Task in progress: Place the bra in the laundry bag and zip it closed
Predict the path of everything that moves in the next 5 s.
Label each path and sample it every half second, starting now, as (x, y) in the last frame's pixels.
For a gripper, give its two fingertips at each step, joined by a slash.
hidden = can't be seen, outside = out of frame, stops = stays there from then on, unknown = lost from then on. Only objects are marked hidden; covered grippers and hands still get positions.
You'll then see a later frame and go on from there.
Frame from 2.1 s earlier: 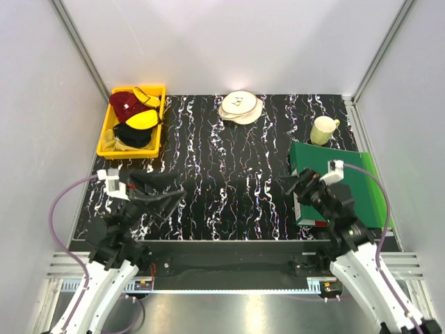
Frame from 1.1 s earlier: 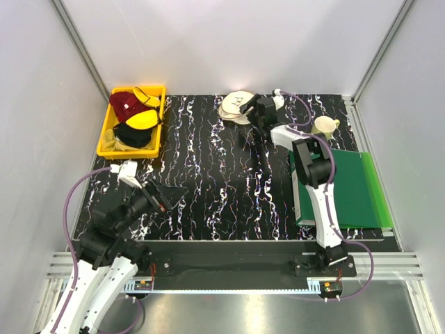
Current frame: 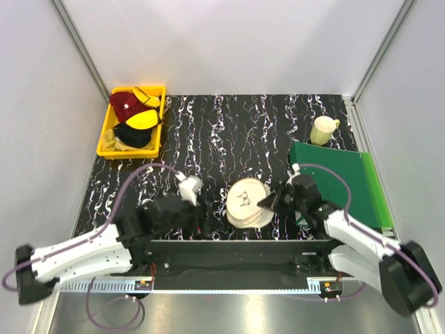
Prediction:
white mesh laundry bag: (249, 203) (251, 208) (250, 207) (250, 207) (253, 209) (255, 215) (240, 216) stops
robot's left gripper: (206, 218)/(223, 224) (236, 216)/(253, 227) (256, 213)/(267, 222) (263, 214)/(265, 216) (258, 204)/(258, 204) (227, 191)/(227, 191) (186, 193)/(202, 194) (149, 142)/(166, 133) (147, 127)/(153, 117) (147, 136)/(150, 122) (142, 137)/(146, 123)
robot's right gripper: (259, 204)/(259, 204) (273, 203)/(282, 212) (285, 203)/(294, 215) (285, 203)/(294, 216) (278, 208)/(291, 217) (258, 206)/(269, 210) (254, 208)/(266, 210) (254, 199)/(270, 202) (249, 195)/(266, 197) (246, 196)/(263, 197) (245, 197)/(261, 198)

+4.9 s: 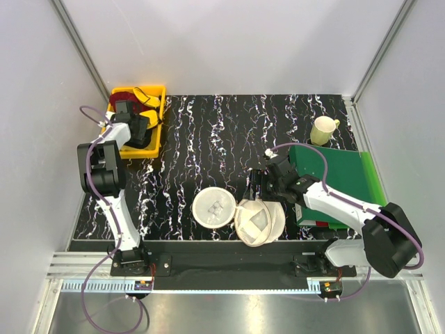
mustard yellow bra: (120, 142) (120, 142) (120, 142) (120, 142) (120, 142) (113, 138) (150, 133) (226, 150) (210, 159) (207, 157) (206, 154)
robot's left gripper: (144, 137)/(147, 124) (120, 128)/(129, 113) (111, 154)/(116, 143) (117, 153)/(119, 148) (123, 147)/(123, 147) (94, 120)/(94, 120) (162, 84)/(162, 84) (225, 134)/(225, 134) (199, 138)/(199, 138) (202, 137)/(202, 137) (202, 137)/(202, 137)
robot's right gripper: (245, 197)/(261, 198) (243, 198)/(259, 199) (241, 198)/(258, 199) (241, 198)/(258, 198) (241, 196)/(258, 197) (241, 195)/(258, 196) (241, 185)/(258, 186) (248, 162)/(266, 166) (233, 168)/(250, 170) (225, 165)/(241, 170) (224, 160)/(231, 166)

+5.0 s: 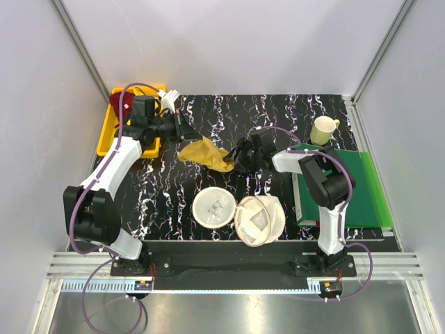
mustard yellow bra: (206, 154) (210, 154) (215, 161) (217, 167) (216, 168) (216, 168) (215, 167) (215, 165) (214, 164) (212, 167) (220, 187)
robot's left gripper: (202, 137)/(202, 137) (205, 137)/(205, 137) (225, 142)/(225, 142) (227, 150)/(227, 150) (225, 153)/(225, 153) (214, 151)/(228, 148) (184, 154)/(203, 149) (185, 177)/(199, 166) (195, 175)/(205, 163) (203, 178)/(212, 167) (211, 178)/(211, 178)
robot's right gripper: (224, 160)/(232, 167) (232, 152)/(232, 152) (227, 155)/(227, 155) (231, 159)/(236, 161) (232, 154)/(247, 162) (222, 163)/(235, 171) (221, 165)/(229, 170) (225, 168)/(225, 168) (223, 165)/(223, 165) (221, 168)/(221, 168) (227, 175)/(235, 177)

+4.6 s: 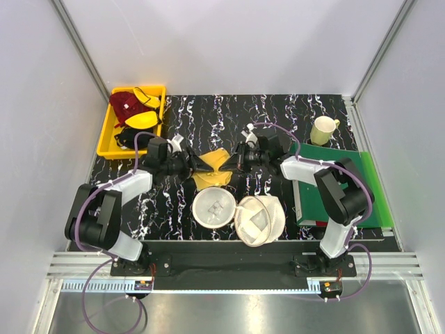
mustard yellow bra: (212, 169) (222, 192) (232, 212) (239, 221) (245, 225) (255, 222) (257, 219) (256, 216) stops
robot's left gripper: (206, 177)/(213, 169) (213, 183)/(213, 183) (230, 210)/(230, 210) (236, 217)/(237, 217) (240, 223)/(240, 223) (260, 215)/(261, 215) (256, 211)/(268, 211) (211, 209)/(230, 211) (183, 212)/(198, 210) (196, 204)/(205, 202) (200, 203)/(200, 203)
robot's right gripper: (220, 170)/(220, 170) (233, 176)/(244, 179) (263, 209)/(274, 212) (269, 214)/(273, 216) (269, 212)/(269, 212) (266, 210)/(266, 210) (268, 209)/(268, 209) (269, 210)/(269, 210) (267, 208)/(273, 209) (265, 205)/(272, 206) (246, 215)/(252, 214)

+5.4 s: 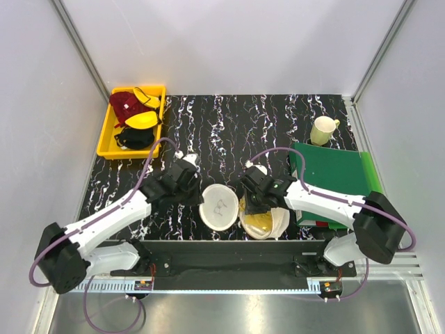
white mesh laundry bag: (244, 212) (245, 205) (234, 198) (225, 201) (225, 206) (219, 211) (220, 210) (227, 213) (236, 219) (245, 224) (244, 224)
mustard yellow bra: (257, 216) (261, 212) (249, 208) hidden (245, 214) (241, 213) (242, 213) (241, 214) (241, 216) (241, 222) (241, 223)
robot's left gripper: (203, 200)/(203, 200) (214, 188)/(214, 188) (212, 177)/(212, 177) (199, 176)/(199, 176) (188, 185)/(188, 185) (181, 188)/(181, 188) (180, 189)/(180, 189) (172, 190)/(190, 186) (199, 191)/(219, 195) (219, 205)/(235, 210) (217, 224)/(227, 229)
robot's right gripper: (246, 212)/(250, 212) (244, 210)/(247, 210) (237, 205)/(251, 205) (231, 197)/(252, 196) (234, 198)/(257, 195) (235, 193)/(258, 187) (188, 237)/(204, 214) (205, 214)/(205, 214) (241, 229)/(241, 229) (257, 232)/(257, 232) (255, 228)/(255, 228)

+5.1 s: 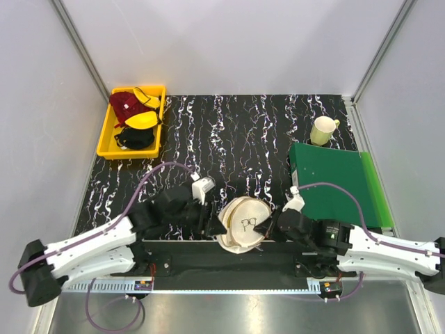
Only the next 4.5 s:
robot's left gripper: (217, 225)/(227, 230) (229, 240)/(233, 246) (234, 240)/(239, 248) (228, 242)/(235, 251) (232, 244)/(235, 248) (234, 246)/(234, 246) (234, 242)/(234, 242) (236, 241)/(236, 241) (236, 239)/(236, 239) (228, 232)/(228, 232)
robot's right gripper: (255, 228)/(255, 228) (254, 228)/(254, 228) (254, 228)/(254, 228) (254, 228)/(254, 228) (253, 229)/(253, 229) (253, 229)/(253, 229) (258, 230)/(273, 238) (252, 232)/(265, 246) (245, 229)/(250, 239) (249, 232)/(249, 232)

